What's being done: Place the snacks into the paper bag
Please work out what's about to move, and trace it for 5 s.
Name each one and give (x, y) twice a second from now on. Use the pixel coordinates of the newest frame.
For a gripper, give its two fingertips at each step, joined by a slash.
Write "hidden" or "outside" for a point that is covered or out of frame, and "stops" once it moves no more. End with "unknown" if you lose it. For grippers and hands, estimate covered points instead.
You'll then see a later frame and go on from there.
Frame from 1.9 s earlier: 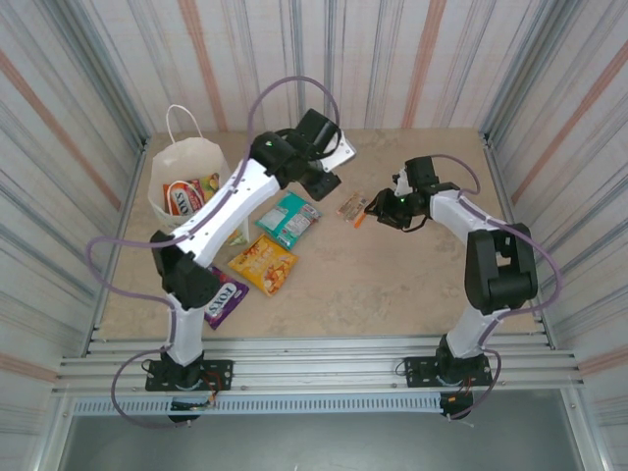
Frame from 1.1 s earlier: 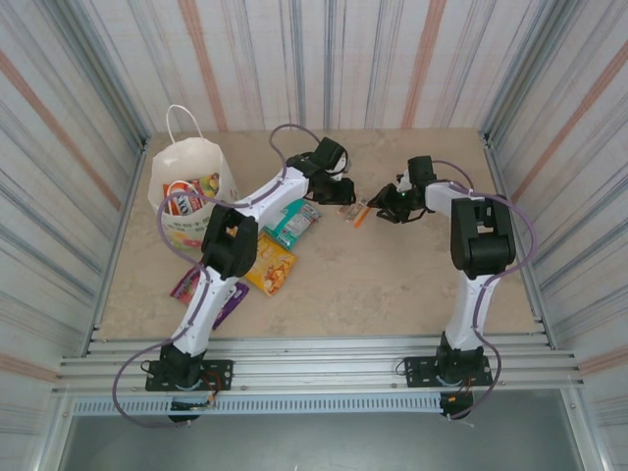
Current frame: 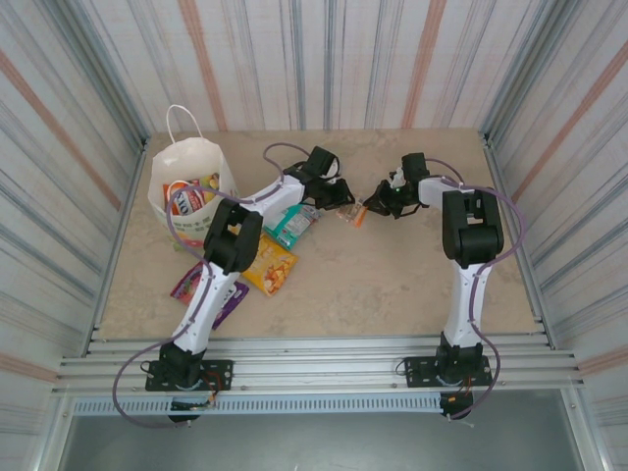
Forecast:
small clear and orange snack packet: (353, 212) (350, 208) (343, 178) (283, 141) (209, 146) (205, 186) (205, 186) (206, 187) (222, 180) (244, 174) (267, 171)
white floral paper bag: (196, 194) (196, 194) (196, 194) (196, 194) (196, 194) (196, 194) (198, 194) (200, 194) (218, 189) (237, 183) (259, 179)
teal snack packet: (289, 220) (289, 220) (289, 220) (289, 220) (289, 220) (289, 220) (289, 220) (289, 220) (295, 219) (307, 219) (326, 221)
robot's left gripper: (345, 205)/(353, 202) (348, 204)/(349, 203) (343, 174)/(344, 174) (289, 135)/(291, 135) (175, 142)/(176, 142) (167, 157)/(193, 160) (201, 165)/(223, 164) (219, 173)/(231, 173) (241, 163)/(241, 163) (267, 156)/(267, 156) (291, 154)/(291, 154)
robot's right gripper: (363, 204)/(366, 207) (361, 201)/(365, 206) (371, 180)/(378, 187) (330, 187)/(339, 188) (312, 203)/(321, 201) (311, 205)/(320, 203) (310, 207)/(320, 205) (310, 207)/(319, 205) (311, 208)/(320, 206) (315, 210)/(325, 208) (322, 207)/(333, 206)

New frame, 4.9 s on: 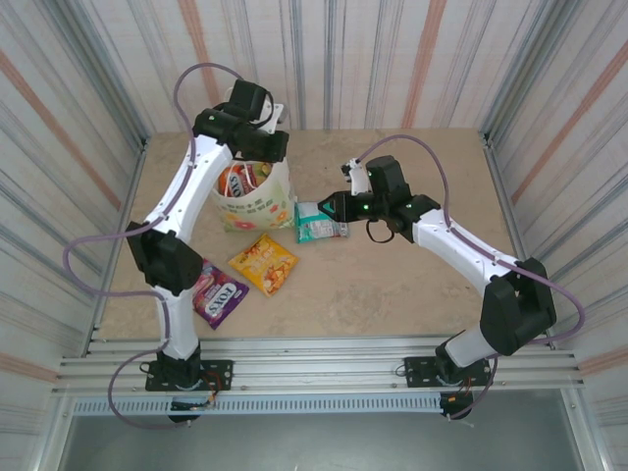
small clear and orange snack packet: (260, 171) (295, 170) (309, 168) stops
white floral paper bag: (253, 180) (284, 176) (294, 177) stops
teal snack packet: (321, 221) (344, 221) (353, 222) stops
yellow-orange snack packet: (264, 264) (264, 264) (264, 264) (264, 264) (264, 264) (264, 264) (264, 264) (264, 264) (274, 267) (284, 270) (283, 270)
robot's left gripper: (284, 154)/(284, 154) (318, 155)/(319, 155) (331, 149)/(346, 151) (269, 123)/(293, 126) (200, 191)/(220, 187) (218, 237)/(234, 232) (229, 241)/(245, 235) (237, 248)/(252, 241) (249, 260)/(263, 255) (252, 268)/(265, 262) (253, 271)/(263, 264)
robot's right gripper: (320, 207)/(330, 206) (339, 206)/(351, 206) (347, 208)/(359, 209) (344, 210)/(357, 211) (328, 235)/(341, 237) (314, 261)/(325, 269) (302, 268)/(313, 280) (297, 267)/(308, 280) (304, 262)/(314, 275) (319, 258)/(332, 268) (311, 263)/(324, 269)

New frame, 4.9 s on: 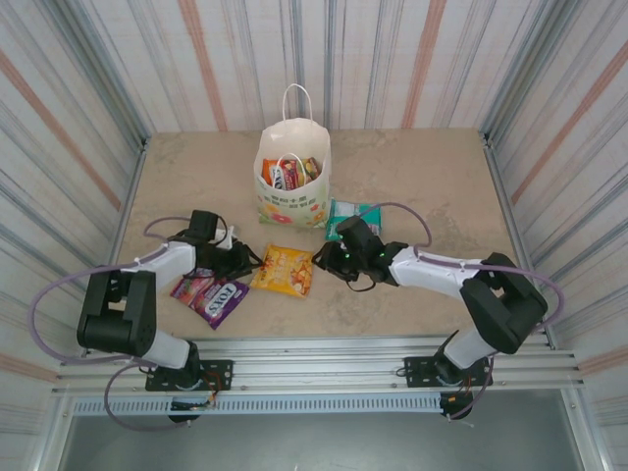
yellow-orange snack packet: (284, 270) (283, 270) (282, 270) (287, 258) (296, 239) (308, 219) (315, 213) (318, 210) (328, 197) (332, 144) (312, 127)
robot's left gripper: (252, 270)/(262, 264) (258, 273)/(267, 266) (272, 274)/(278, 269) (275, 264)/(276, 264) (284, 249)/(285, 249) (298, 222)/(298, 223) (304, 216)/(305, 217) (308, 212)/(309, 212) (297, 207)/(303, 212) (236, 202)/(250, 201) (225, 211)/(241, 207)
robot's right gripper: (314, 261)/(328, 268) (305, 273)/(315, 277) (303, 275)/(309, 278) (306, 272)/(317, 276) (331, 231)/(343, 231) (330, 229)/(337, 220) (328, 228)/(331, 218) (328, 224)/(329, 220) (336, 213)/(337, 212) (346, 157)/(348, 155) (326, 130)/(328, 128)

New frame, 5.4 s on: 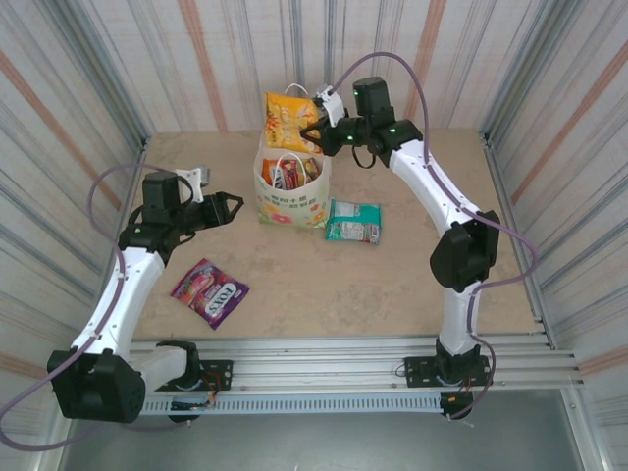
teal snack packet: (353, 222) (353, 222) (353, 222) (353, 222) (353, 222) (353, 222) (353, 222) (355, 223) (365, 225) (365, 209) (352, 175)
yellow-orange snack packet: (293, 124) (295, 169) stops
robot's left gripper: (225, 206)/(241, 201) (225, 205)/(241, 201) (228, 209)/(243, 204) (247, 237)/(260, 232) (262, 248)/(276, 242) (262, 246)/(275, 240) (263, 239)/(277, 234) (260, 243)/(274, 237) (258, 240)/(272, 235) (260, 238)/(274, 232) (257, 231)/(272, 225)
robot's right gripper: (303, 135)/(304, 133) (293, 146)/(302, 138) (300, 144)/(309, 137) (349, 173)/(361, 170) (385, 202)/(396, 208) (383, 210)/(394, 219) (376, 213)/(386, 222) (370, 217)/(374, 220) (384, 219)/(385, 219) (395, 209)/(395, 209) (399, 177)/(399, 177)

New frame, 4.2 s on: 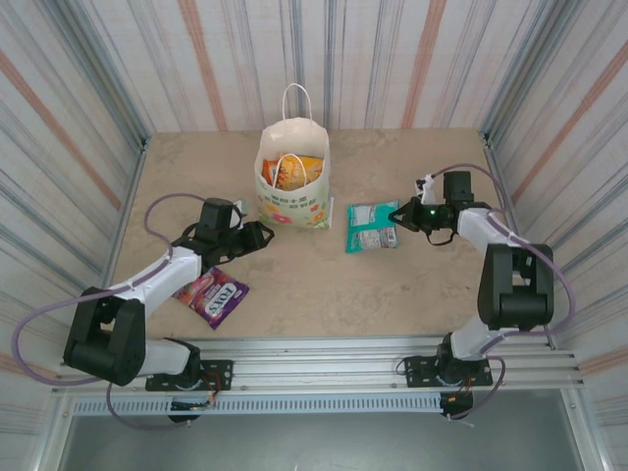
teal snack packet: (372, 227) (359, 193) (346, 159) (334, 126) (300, 135) (285, 150) (283, 160) (283, 167) (288, 173) stops
robot's left gripper: (259, 240)/(273, 234) (259, 234)/(273, 229) (253, 220)/(269, 215) (229, 215)/(247, 210) (223, 215)/(241, 210) (224, 216)/(242, 211) (225, 216)/(243, 211) (226, 217)/(243, 212) (226, 219)/(244, 214) (218, 234)/(239, 224) (192, 283)/(215, 255)
robot's right gripper: (389, 217)/(389, 217) (399, 200)/(399, 200) (390, 152)/(390, 152) (344, 119)/(344, 119) (301, 122)/(301, 122) (284, 134)/(284, 134) (282, 148)/(282, 148) (280, 160)/(281, 160) (305, 147)/(316, 150) (308, 142)/(322, 144) (353, 172)/(367, 174)

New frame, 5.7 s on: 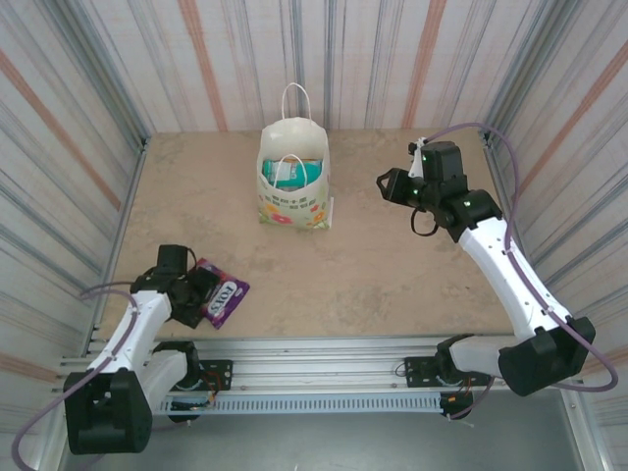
purple Fox's candy packet: (210, 292) (212, 287) (215, 282) (216, 279) (222, 277) (256, 271) (301, 277) stops
robot's left gripper: (203, 314)/(218, 284) (243, 297)/(257, 273) (231, 279)/(250, 257) (184, 291)/(204, 267) (196, 289)/(216, 271) (235, 275)/(257, 264) (275, 274)/(298, 265) (260, 274)/(276, 267) (271, 274)/(284, 267) (277, 277)/(288, 270) (280, 280)/(289, 274)
robot's right gripper: (378, 181)/(392, 185) (378, 182)/(391, 186) (379, 186)/(392, 190) (377, 188)/(389, 192) (377, 186)/(390, 190) (378, 187)/(390, 191) (377, 203)/(388, 207) (352, 258)/(363, 262) (333, 279)/(344, 284) (327, 284)/(335, 287) (324, 282)/(330, 284)

